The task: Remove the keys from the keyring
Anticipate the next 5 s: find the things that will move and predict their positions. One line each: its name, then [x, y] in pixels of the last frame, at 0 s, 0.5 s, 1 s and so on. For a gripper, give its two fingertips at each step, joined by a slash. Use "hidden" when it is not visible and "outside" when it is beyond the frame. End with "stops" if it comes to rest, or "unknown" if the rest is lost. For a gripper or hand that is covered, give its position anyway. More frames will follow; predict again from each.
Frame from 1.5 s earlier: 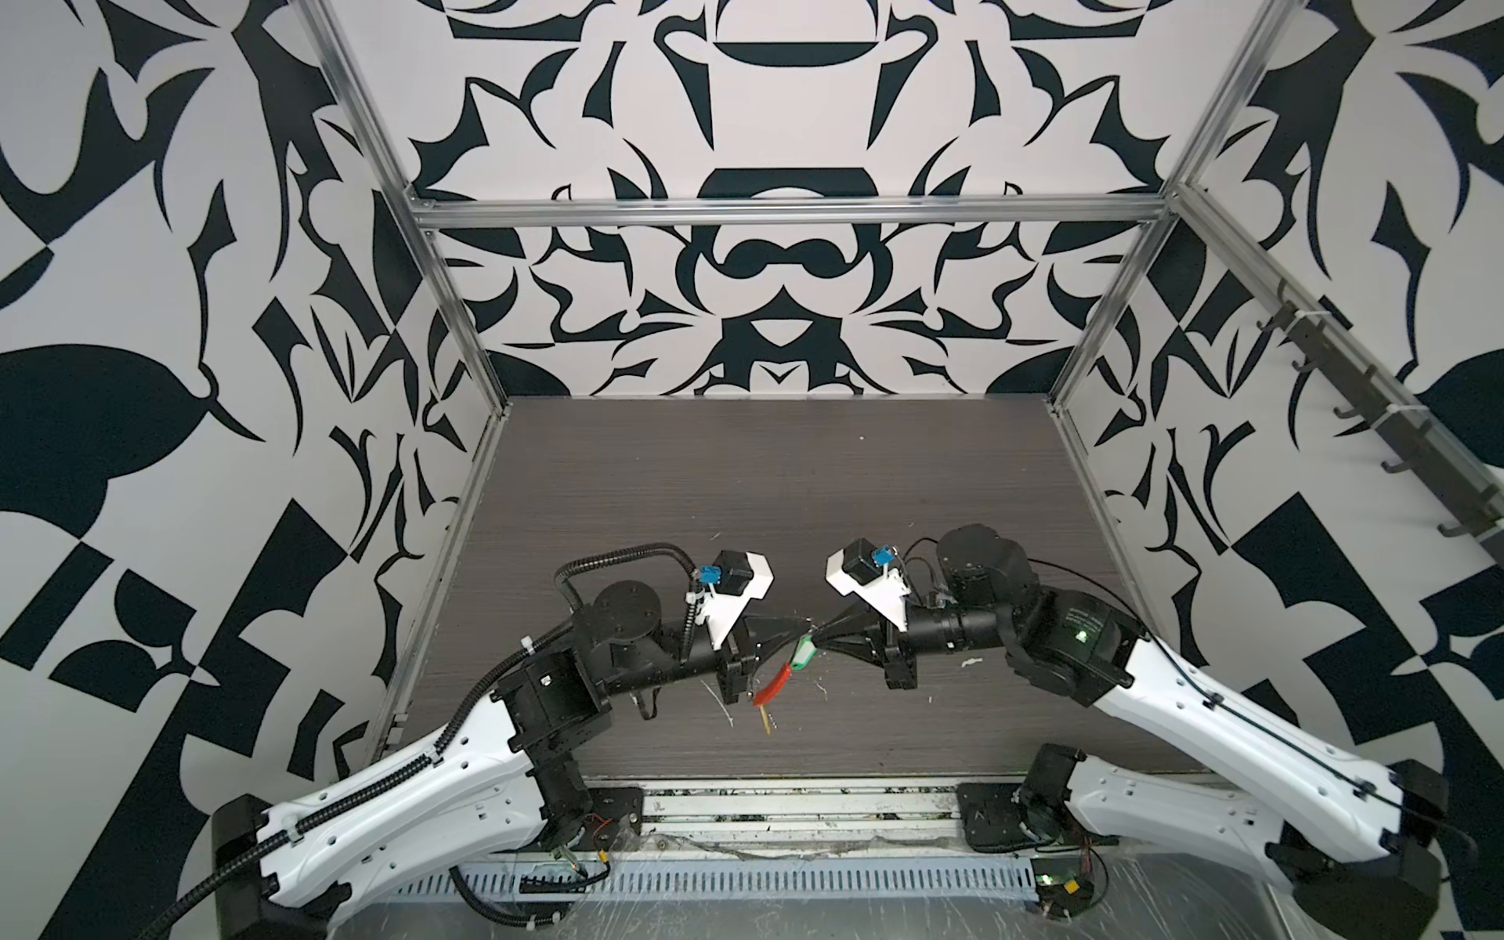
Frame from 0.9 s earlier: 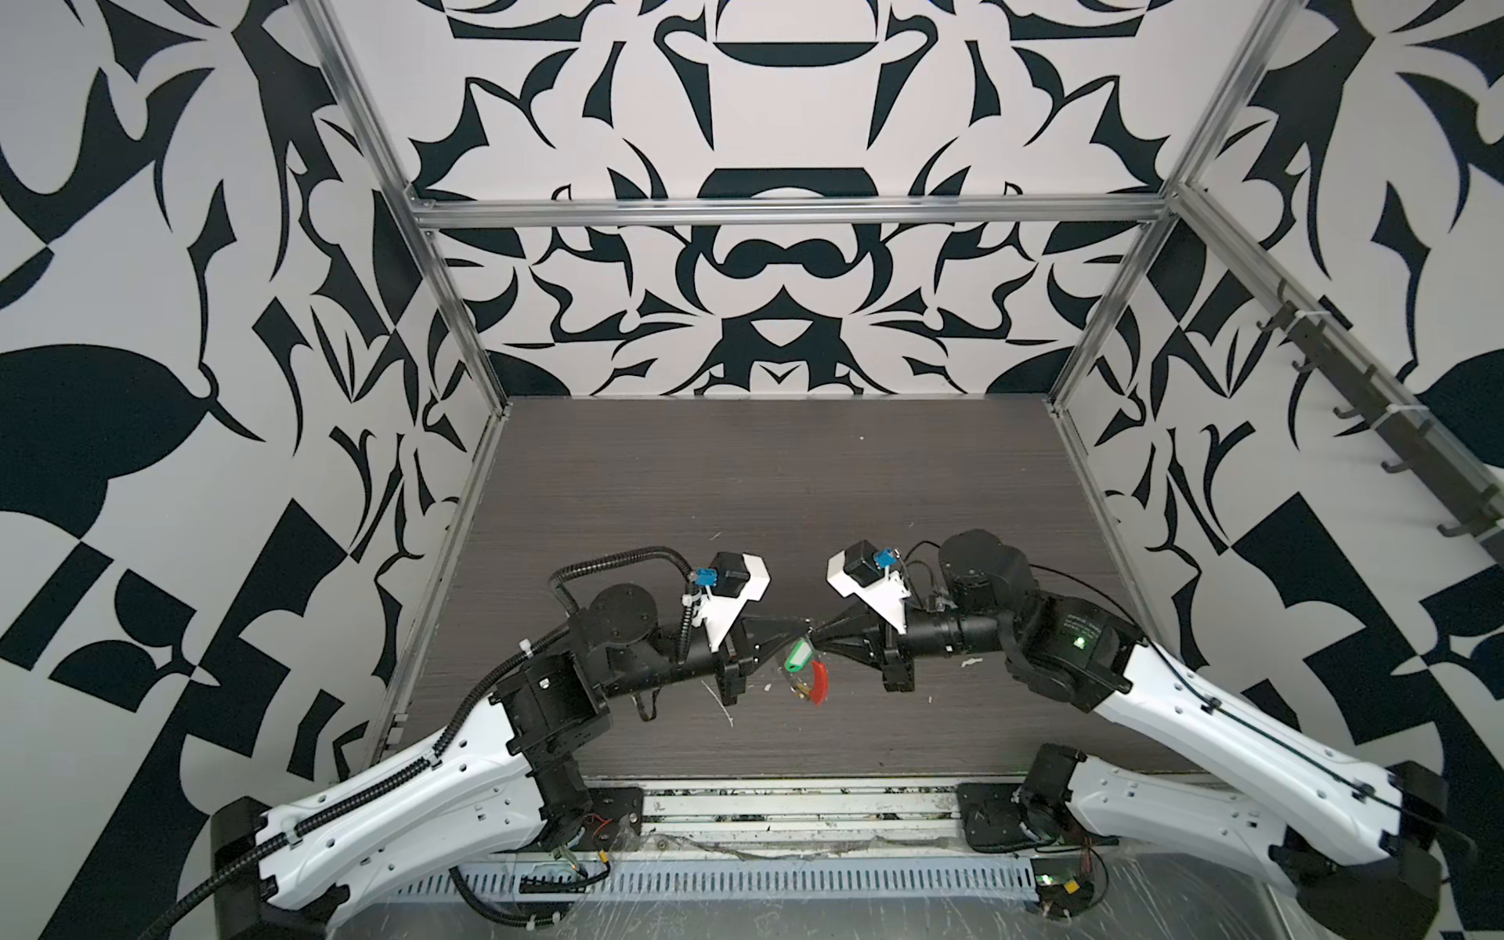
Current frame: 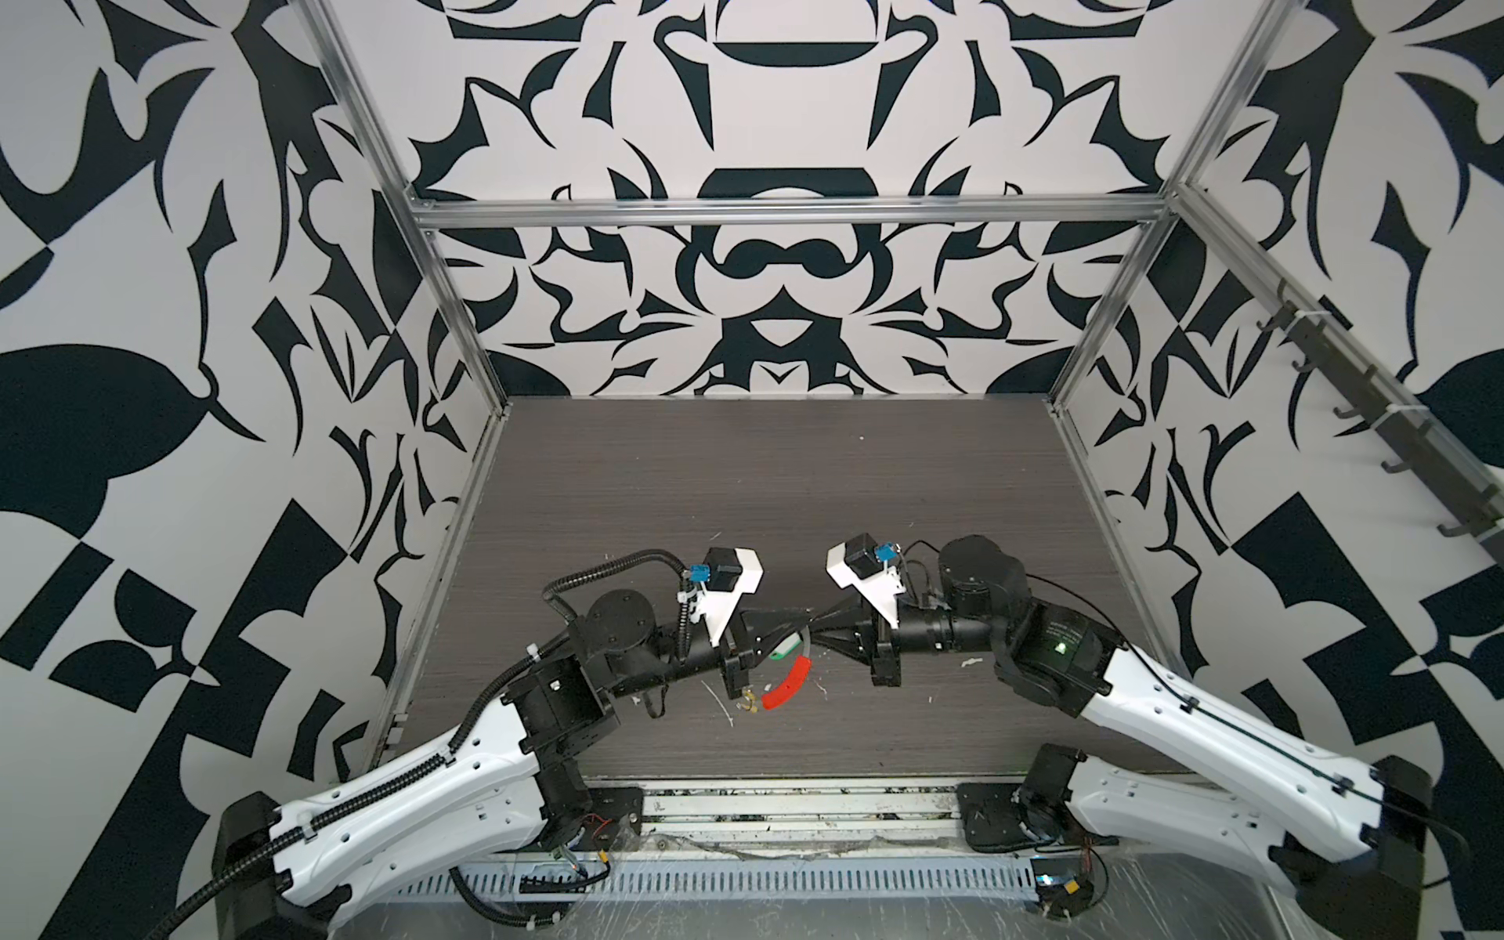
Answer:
large metal keyring with red grip: [780, 670] [793, 672] [806, 674] [807, 674] [800, 672] [808, 667] [819, 661] [829, 659] [834, 671] [832, 673] [815, 675]
green-capped key: [785, 646] [794, 650] [802, 654] [806, 657] [806, 660] [810, 659] [816, 657] [820, 659] stops
yellow-capped key: [750, 700] [781, 701] [812, 702] [814, 701] [796, 698] [801, 689] [811, 677] [823, 672] [832, 687] [828, 691] [812, 700]
robot's left gripper: [810, 617]/[810, 618] [801, 623]/[801, 624] [802, 632]/[802, 633] [802, 635]/[803, 636] [799, 633]/[799, 634] [800, 633]/[801, 634] [787, 606]/[805, 652] [782, 619]/[799, 654] [796, 635]/[810, 668] [806, 645]/[811, 659] [810, 649]/[811, 650]
robot's right gripper: [801, 633]/[801, 632] [814, 635]/[814, 634] [828, 652]/[834, 618] [807, 641]/[808, 611] [803, 636]/[803, 621] [804, 637]/[803, 632] [809, 637]/[809, 636] [815, 636]/[815, 634] [820, 656]/[820, 655] stops

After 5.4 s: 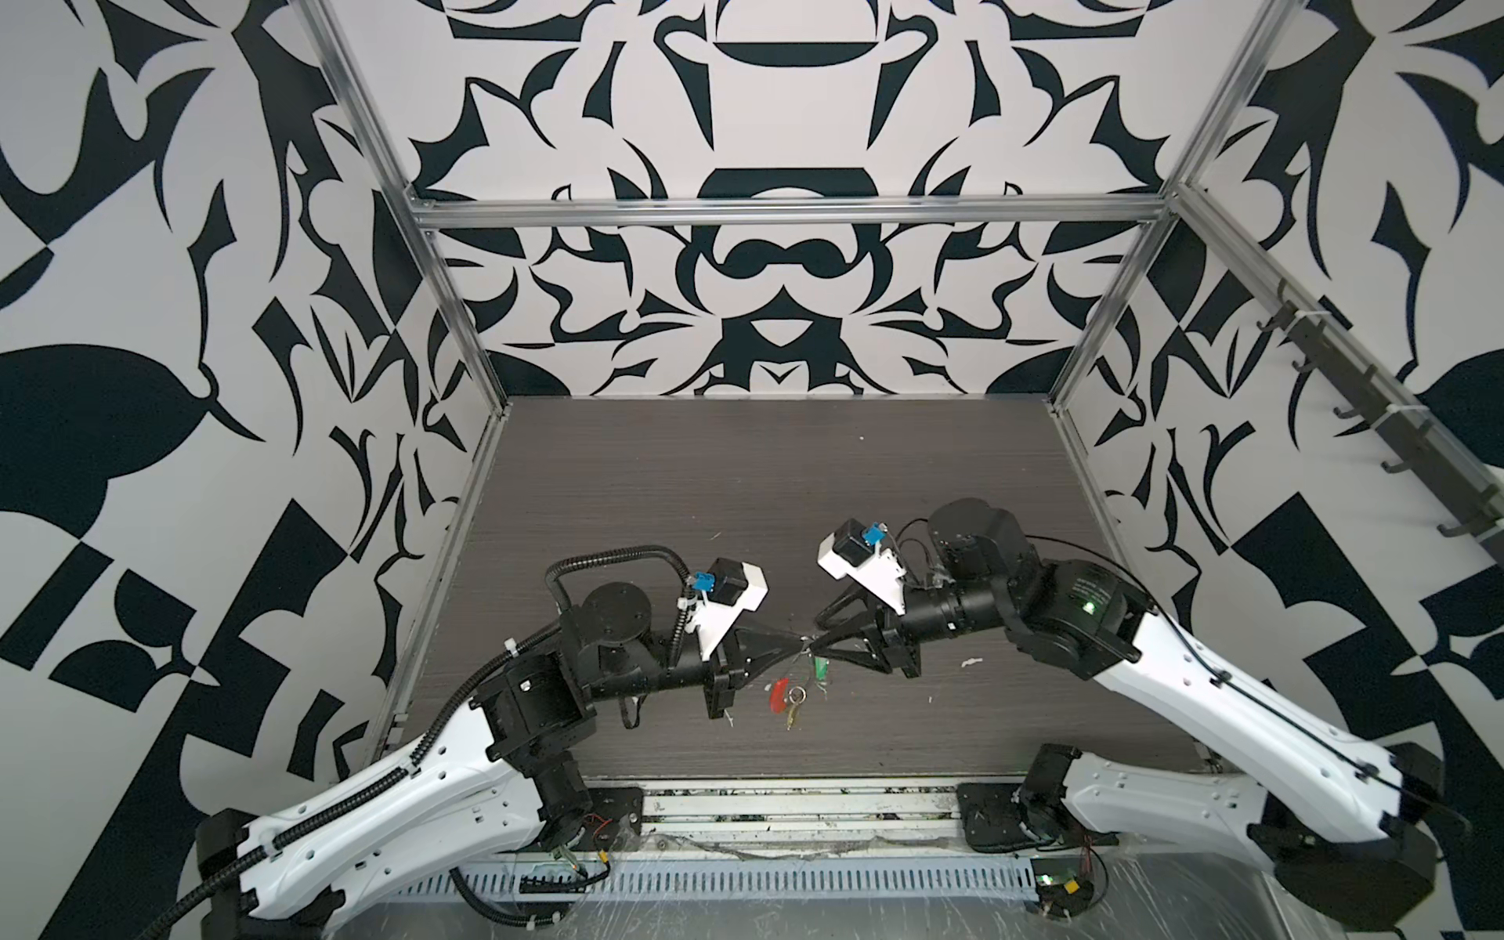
large metal keyring with red grip: [787, 677] [815, 673] [805, 678] [796, 675] [797, 672] [799, 660] [790, 645] [780, 629] [769, 621] [758, 619] [760, 612]
green-capped key: [820, 672] [814, 664] [806, 661] [804, 657] [804, 651] [812, 641] [823, 632] [836, 624] hidden hidden hidden
yellow-capped key: [792, 710] [815, 700] [801, 704] [791, 703] [797, 705] [806, 695] [796, 677] [781, 657] [768, 649] stops
robot's left gripper: [801, 644]/[802, 645] [799, 640]/[799, 641] [798, 638]/[798, 639] [797, 636]/[798, 637] [798, 630]/[798, 630] [798, 612]/[799, 613] [768, 601]/[769, 601] [757, 602]/[757, 602] [759, 601]/[760, 601] [755, 588]/[756, 589] [749, 570]/[749, 571]
robot's right gripper: [813, 649]/[816, 625] [817, 647]/[820, 617] [813, 648]/[813, 628] [810, 642]/[810, 640] [803, 649]/[804, 648] [804, 643]/[805, 642] [845, 602]/[845, 601] [855, 619]/[856, 619] [850, 604]/[876, 600] [846, 583]/[865, 569] [787, 653]/[803, 617]

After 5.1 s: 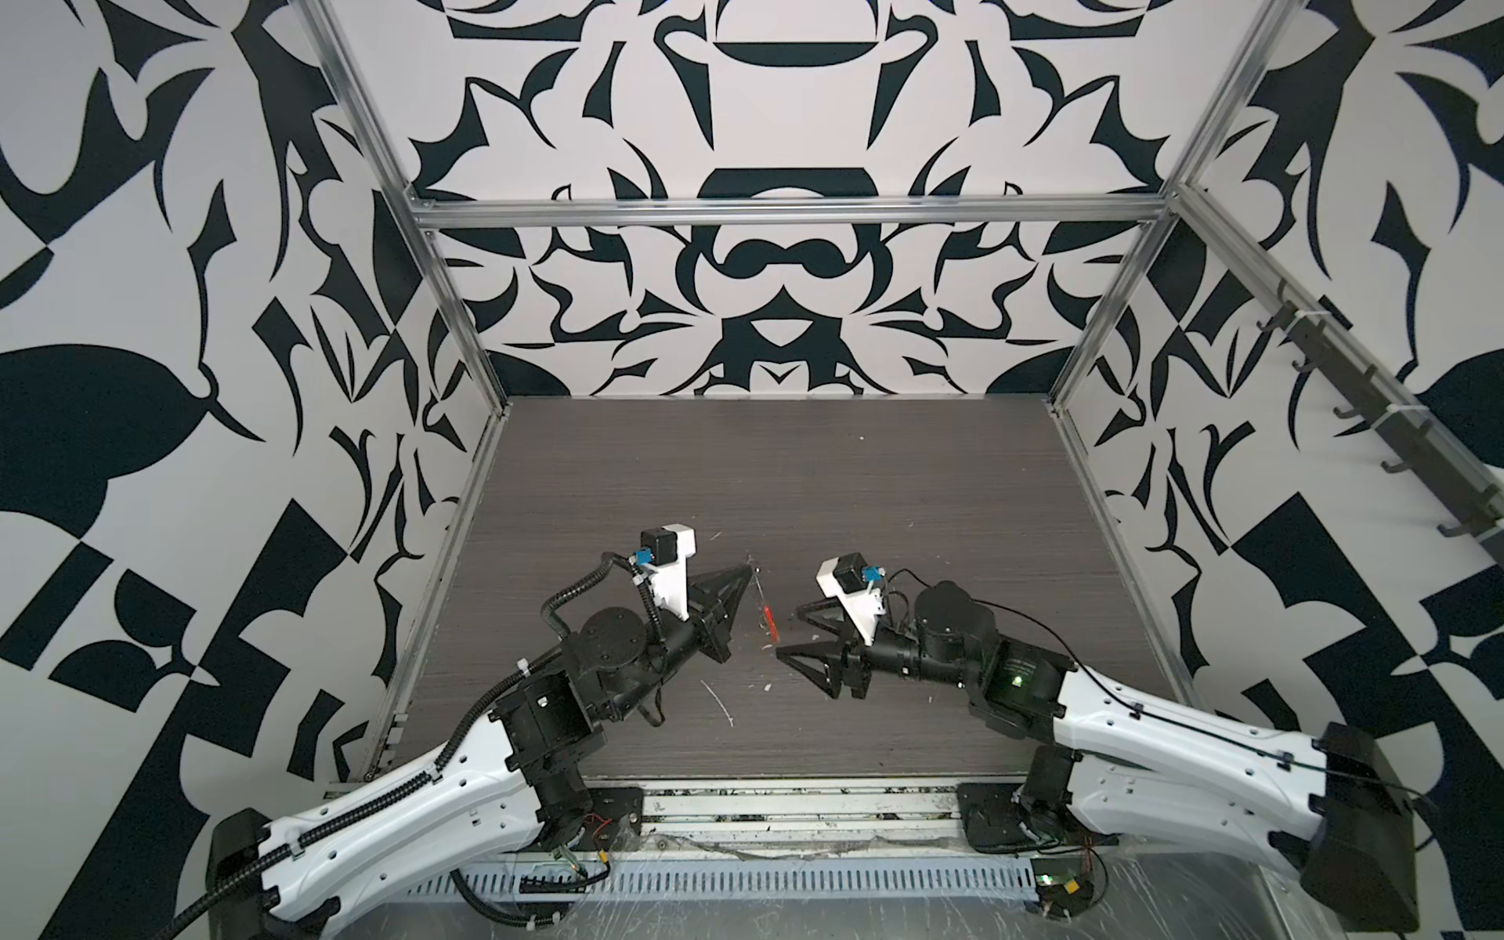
large metal keyring with red grip: [764, 609] [769, 608] [777, 606] [791, 587] [798, 588] [801, 605] [806, 619] [801, 611] [786, 589] [773, 578] [770, 578]
yellow-capped key: [768, 644] [766, 641] [770, 637] [790, 622] [806, 626] [817, 643] [820, 664] [812, 666] [807, 631] [798, 615] [796, 611]
robot's left gripper: [749, 570]/[750, 570] [756, 567]/[757, 567] [760, 571]/[761, 571] [739, 570]/[764, 583] [740, 589]/[776, 611] [751, 599]/[788, 630] [759, 599]/[784, 626] [778, 603]/[779, 604] [761, 583]/[763, 584] [749, 572]/[750, 573] [745, 569]/[746, 570]
robot's right gripper: [779, 650]/[797, 613] [764, 623]/[782, 596] [770, 606]/[772, 603] [786, 588]/[788, 586] [806, 563]/[808, 561] [806, 603]/[807, 600] [807, 619]/[807, 616] [802, 613]/[802, 609] [830, 612]/[839, 585] [812, 617]/[818, 598] [807, 614]/[808, 610]

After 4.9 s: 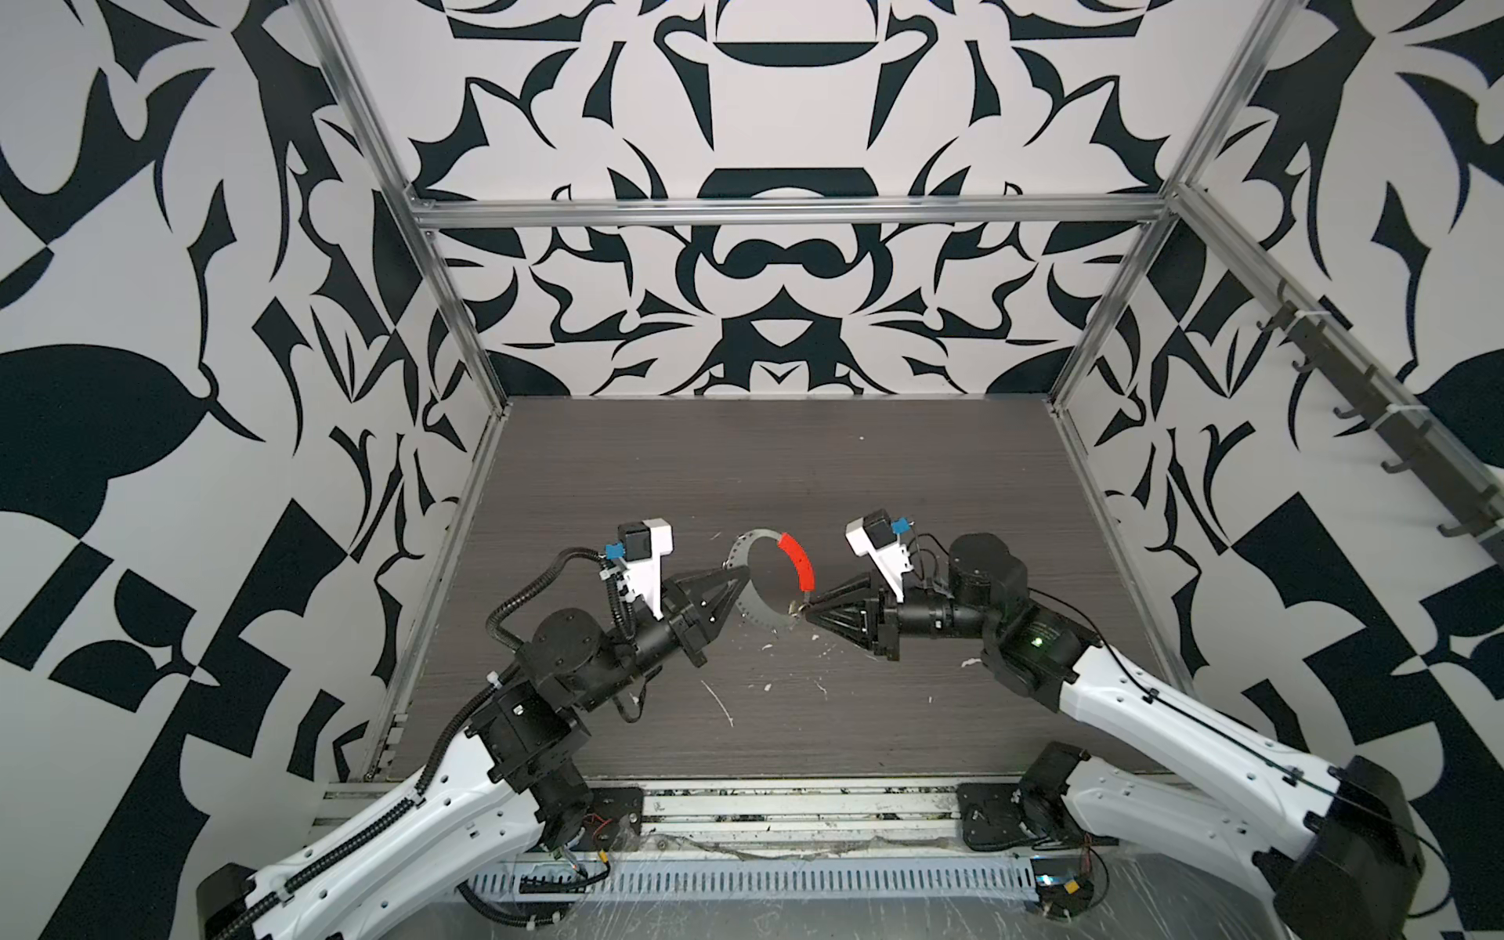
robot's left gripper: [746, 569]/[748, 570] [741, 565]/[742, 565] [742, 562]/[743, 563] [750, 561]/[751, 561] [756, 576]/[757, 577] [757, 566]/[758, 567] [769, 564]/[771, 565] [757, 562]/[758, 563] [769, 564]/[770, 566] [774, 581]/[775, 583] [774, 580]/[775, 582]
robot's right gripper: [807, 615]/[809, 607] [807, 616]/[808, 615] [805, 625]/[805, 625] [785, 646]/[788, 637] [802, 649]/[809, 614] [809, 621]/[827, 591] [821, 609]/[846, 584] [810, 619]/[821, 610] [774, 611]/[776, 609] [784, 593]/[784, 591] [815, 587]/[823, 573]

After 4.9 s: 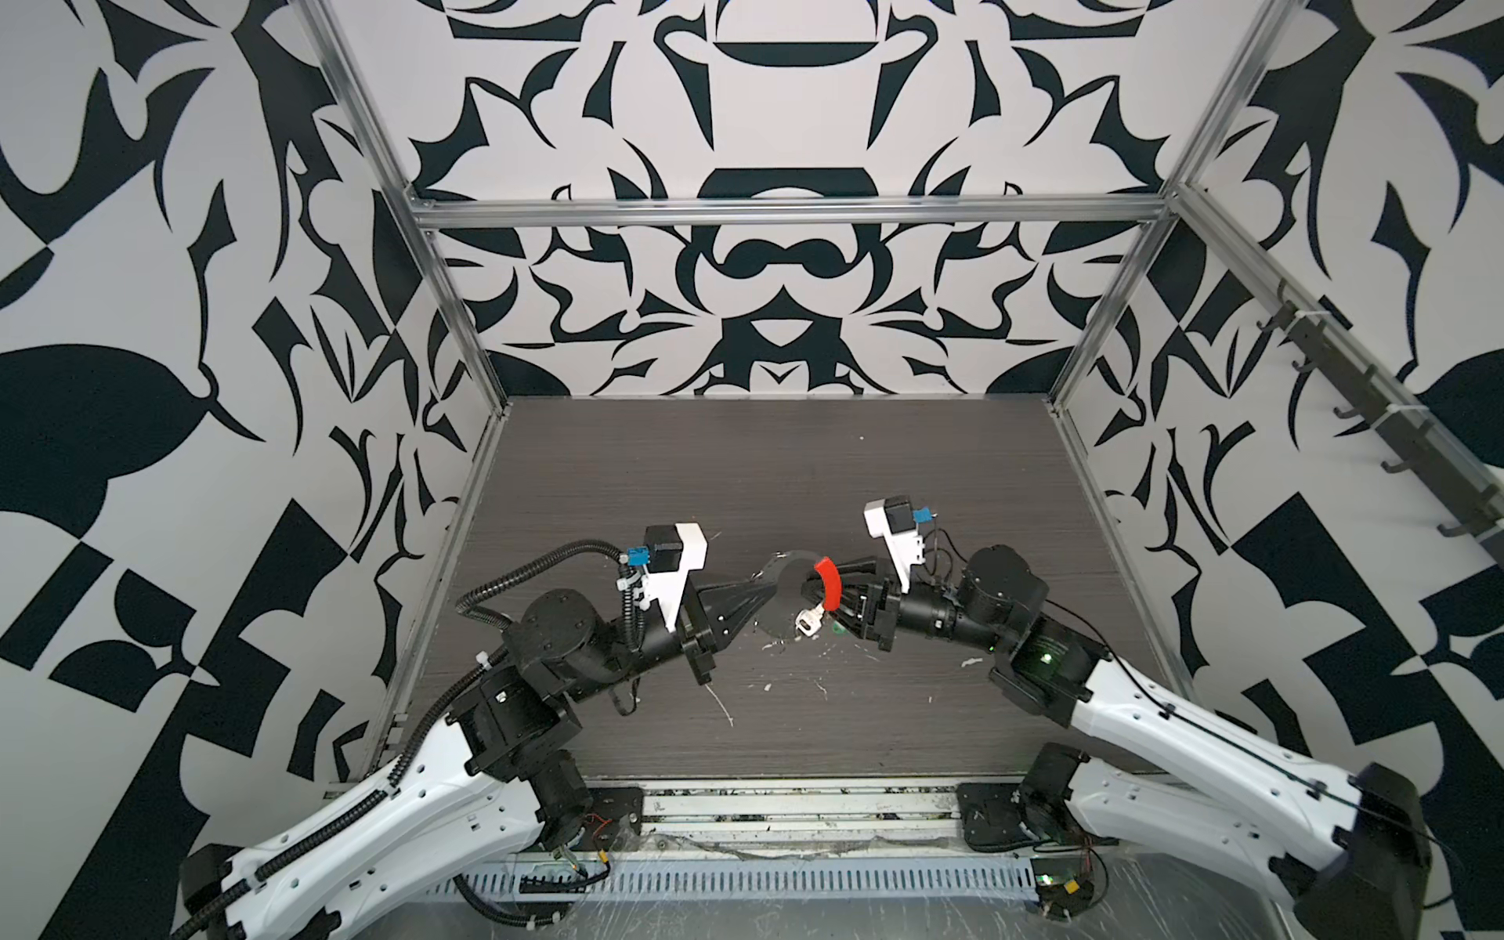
large metal keyring with red grip: [797, 595] [791, 576] [787, 562] [784, 554] [787, 560] [794, 576] [792, 576] [794, 571] [797, 579] [799, 593] [804, 600]
yellow-capped key: [808, 620] [797, 607] [788, 596] [787, 586] [794, 590] [801, 604] [808, 613] [801, 602] [808, 595] [802, 605] [807, 628]
robot's left gripper: [775, 582]/[776, 584] [775, 565]/[777, 566] [767, 553]/[768, 554] [767, 551]/[769, 553] [775, 546]/[776, 547] [776, 574]/[778, 576] [772, 569]/[774, 571] [775, 562]/[777, 564] [780, 570]/[782, 572] [778, 582]/[780, 584] [784, 587]/[785, 589]
robot's right gripper: [802, 590]/[807, 579] [844, 581]/[858, 564] [811, 609]/[826, 589] [811, 585]/[829, 577] [794, 615]/[805, 609] [784, 605]/[785, 602] [785, 614]/[786, 611] [786, 630]/[788, 627] [778, 600]/[780, 598] stops

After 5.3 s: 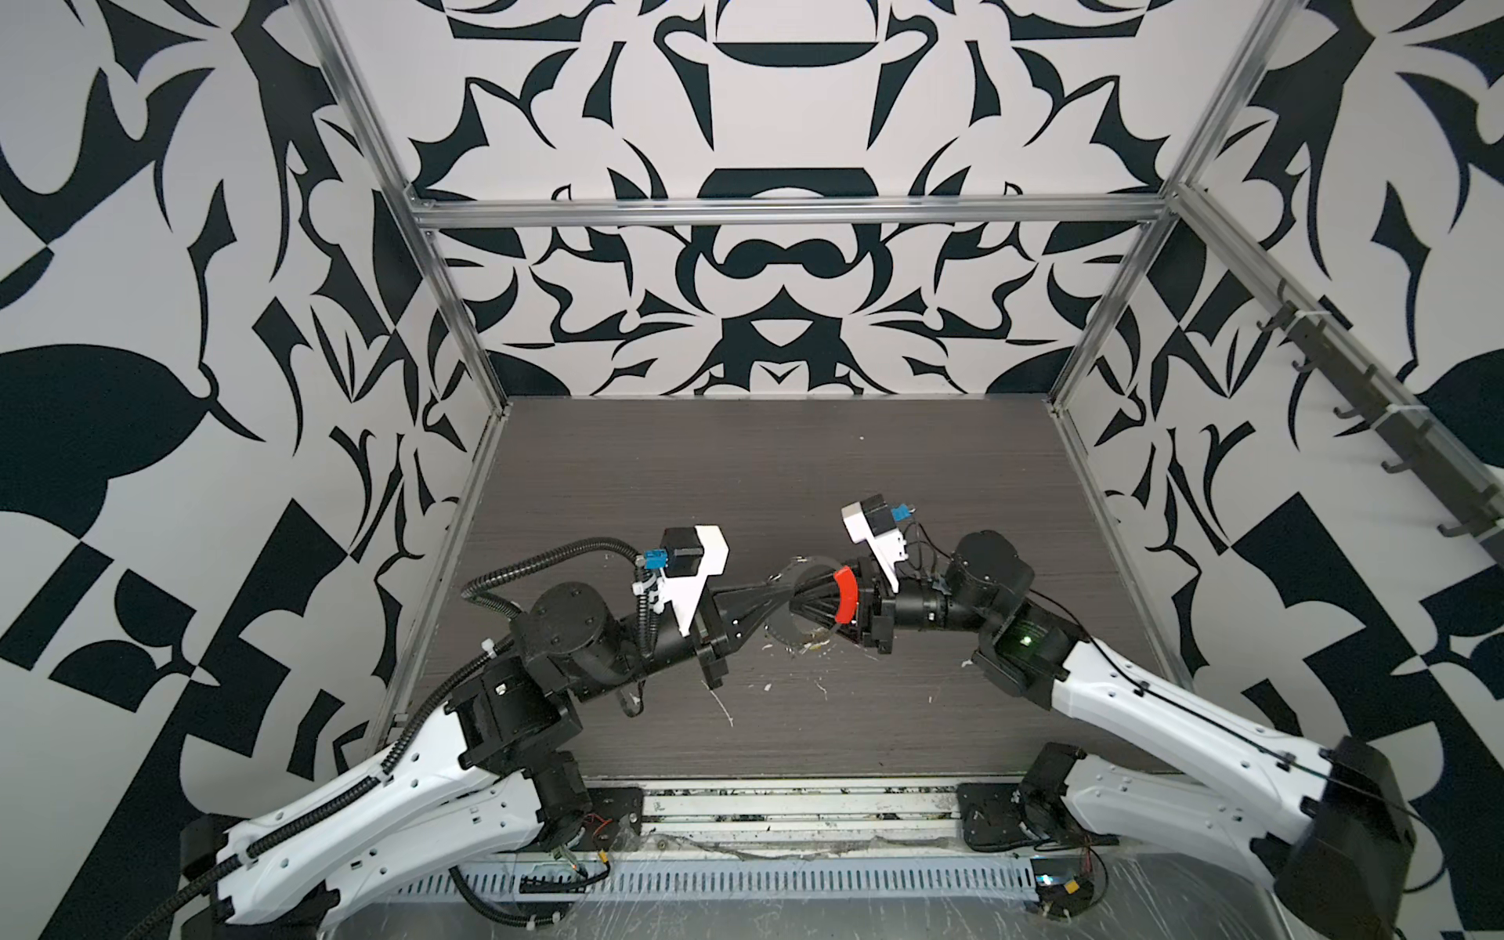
large metal keyring with red grip: [808, 602] [801, 562] [800, 552] [799, 543] [790, 543] [775, 543] [807, 583] [838, 623] [839, 632] [818, 610] [804, 592]
yellow-capped key: [813, 642] [801, 599] [794, 590] [787, 580] [782, 580] [773, 578] [788, 582] [803, 586] [806, 589] [807, 577] [811, 564]
robot's left gripper: [790, 584]/[791, 586] [785, 559]/[786, 561] [785, 550]/[787, 552] [784, 548]/[787, 549] [781, 548]/[783, 549] [762, 547]/[765, 548] [714, 561]/[765, 589] [688, 572]/[738, 603] [725, 582]/[772, 623] [761, 586]/[791, 615] [793, 582]/[812, 602]
robot's right gripper: [790, 606]/[790, 596] [843, 563]/[857, 554] [824, 565]/[836, 562] [797, 572]/[807, 569] [792, 568]/[793, 568] [778, 575]/[779, 575] [793, 580]/[793, 580] [809, 583]/[809, 583] [813, 585]/[813, 584] [822, 572]/[822, 571] [828, 559]/[829, 558]

